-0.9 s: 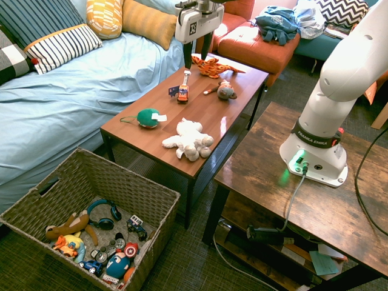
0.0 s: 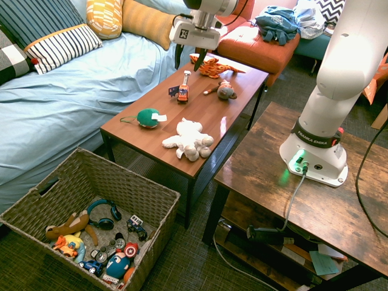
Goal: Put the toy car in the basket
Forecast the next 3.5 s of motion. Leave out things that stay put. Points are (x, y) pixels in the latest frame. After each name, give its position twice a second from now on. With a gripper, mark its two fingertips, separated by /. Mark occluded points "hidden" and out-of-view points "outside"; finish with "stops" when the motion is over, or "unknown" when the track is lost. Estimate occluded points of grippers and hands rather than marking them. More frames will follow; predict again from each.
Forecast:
orange toy truck: (183, 90) (183, 90) (183, 90) (184, 91) (165, 82) (123, 101) (95, 139) (85, 158)
robot gripper: (176, 69)/(195, 71) (174, 87)/(192, 87) (175, 97)/(193, 96) (179, 98)/(189, 96) (160, 88)/(171, 87) (116, 108)/(130, 104) (87, 145)/(102, 138) (77, 162)/(92, 155)

